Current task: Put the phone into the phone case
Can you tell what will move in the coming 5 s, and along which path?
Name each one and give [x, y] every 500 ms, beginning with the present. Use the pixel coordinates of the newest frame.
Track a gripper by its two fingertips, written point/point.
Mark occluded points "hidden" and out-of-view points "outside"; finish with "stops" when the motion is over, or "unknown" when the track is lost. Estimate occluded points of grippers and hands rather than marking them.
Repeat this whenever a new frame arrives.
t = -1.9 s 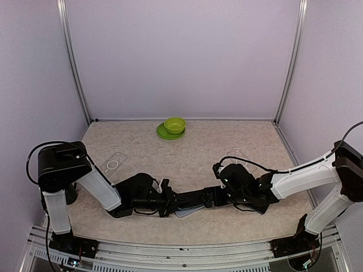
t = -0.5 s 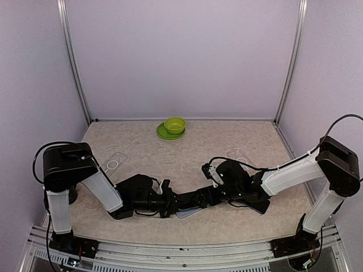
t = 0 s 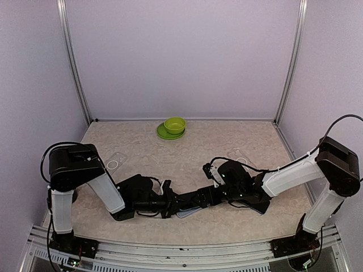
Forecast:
black phone with silver edge: [192, 200] [192, 201] [191, 203] [192, 203] [193, 203] [196, 202] [199, 202] [200, 202] stops
light blue phone case: [192, 205] [192, 205] [191, 207] [192, 207] [193, 207] [196, 206] [199, 205] [200, 205] stops
robot's right gripper: [191, 199]/[208, 194] [191, 199]/[208, 194] [191, 198]/[208, 193] [198, 193]/[213, 189] [202, 193]/[216, 190] [203, 196]/[216, 193] [200, 198]/[210, 198] [200, 198]/[206, 199] [201, 202]/[205, 203] stops

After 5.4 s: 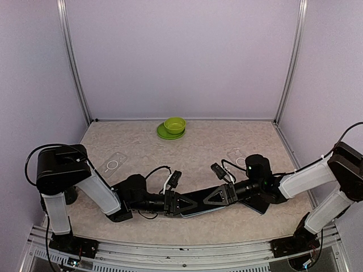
black phone with silver edge: [202, 201] [202, 200] [202, 199] [203, 199] [206, 200] [209, 202] [211, 205] [211, 206] [211, 206] [211, 202] [210, 198]
light blue phone case: [203, 203] [202, 202] [202, 201] [203, 200] [206, 201] [209, 203] [211, 205] [211, 206] [211, 206] [211, 202] [210, 198]
robot's left gripper: [196, 206]/[197, 205] [195, 205]/[196, 203] [190, 202]/[192, 199] [184, 198]/[187, 196] [179, 195]/[183, 194] [178, 195]/[183, 196] [185, 202]/[190, 204] [188, 204]/[190, 205] [189, 205]/[190, 205] [187, 200]/[191, 201] [190, 203]/[193, 205]
robot's right gripper: [204, 202]/[204, 203] [204, 202]/[204, 202] [205, 200]/[205, 200] [206, 199]/[206, 199] [209, 200]/[209, 200] [213, 202]/[213, 201] [214, 207]/[214, 206] [214, 208]/[214, 207] [215, 209]/[214, 208] [215, 203]/[215, 202] [214, 200]/[214, 199]

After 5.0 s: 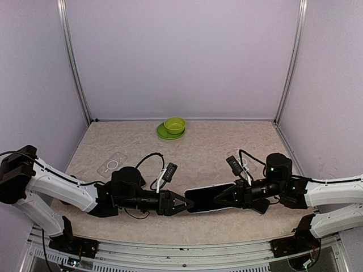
robot's left gripper: [190, 203]/[193, 205] [191, 207]/[194, 208] [192, 208]/[193, 209] [188, 204]/[193, 205] [184, 196]/[187, 197] [184, 192]/[187, 193] [184, 193]/[185, 193] [177, 189]/[178, 189] [188, 195]/[191, 196] [183, 194]/[188, 195] [181, 197]/[187, 198]

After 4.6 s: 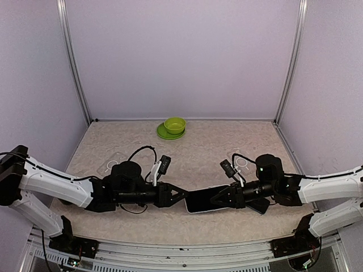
black phone with silver edge: [209, 199] [208, 198] [208, 198] [208, 199] [205, 207] [200, 213] [199, 216] [196, 215] [181, 199] [175, 185] [188, 191]
light blue phone case: [209, 199] [208, 198] [208, 198] [208, 199] [205, 207] [200, 213] [199, 216] [196, 215] [181, 199] [175, 185] [188, 191]
robot's left gripper: [183, 193]/[188, 194] [182, 198]/[187, 199] [184, 199]/[184, 199] [176, 195]/[182, 196] [181, 190]/[188, 196] [191, 205]/[195, 212] [194, 213]/[195, 215] [190, 212]/[191, 213] [175, 198]/[176, 198] [163, 183]/[164, 183] [181, 194]/[182, 194]
robot's right gripper: [211, 200]/[211, 200] [211, 199]/[212, 199] [211, 199]/[212, 198] [212, 200]/[212, 199] [208, 209]/[208, 208] [203, 215]/[203, 214] [204, 218]/[203, 217] [203, 215]/[202, 206] [205, 196]/[209, 188] [207, 187]/[211, 184] [206, 185]/[208, 183]

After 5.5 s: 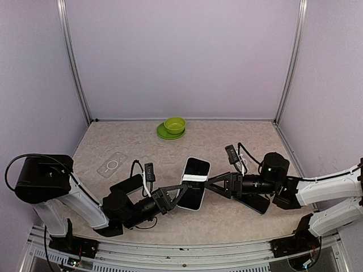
black phone with silver edge: [193, 184] [196, 184] [202, 178] [207, 173] [209, 171] [208, 159] [212, 154] [210, 151] [209, 152] [212, 153] [212, 154]
light blue phone case: [193, 184] [196, 184] [202, 178] [207, 173] [209, 172] [208, 160] [212, 155] [210, 152] [209, 152] [212, 154] [212, 155]
robot's left gripper: [186, 187]/[187, 187] [188, 186]/[189, 186] [185, 186]/[188, 186] [176, 181]/[179, 181] [166, 173]/[181, 176] [152, 179]/[167, 183] [146, 177]/[161, 179] [145, 179]/[160, 180] [144, 179]/[159, 179] stops
robot's right gripper: [205, 185]/[207, 182] [199, 189]/[200, 188] [200, 188]/[200, 187] [213, 175]/[213, 175] [213, 173]/[214, 173] [213, 161]/[214, 161] [216, 156]/[217, 156] [213, 152]/[214, 153] [213, 152]/[215, 153] [216, 151]/[219, 153] [217, 151]/[222, 153]

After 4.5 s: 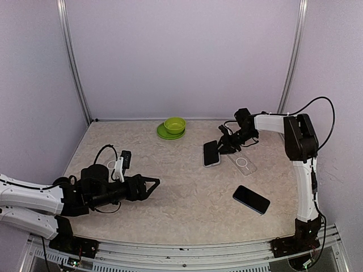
black phone: [128, 186] [128, 186] [128, 186] [128, 186] [128, 186] [128, 186] [130, 186] [137, 185] [152, 185] [168, 186] [177, 186]
robot's left gripper: [144, 181]/[159, 181] [143, 181]/[157, 181] [138, 180]/[153, 179] [126, 180]/[142, 175] [111, 180]/[129, 173] [103, 184]/[122, 175] [110, 186]/[128, 178] [118, 184]/[136, 177] [131, 182]/[150, 178] [149, 186]/[168, 187] [159, 189]/[177, 194]
robot's right gripper: [216, 151]/[219, 153] [217, 151]/[222, 153] [219, 144]/[227, 147] [221, 145]/[231, 147] [212, 160]/[223, 159] [213, 170]/[224, 166] [213, 173]/[225, 169] [213, 171]/[225, 168] [212, 174]/[225, 171] [211, 177]/[224, 174] [211, 177]/[224, 174]

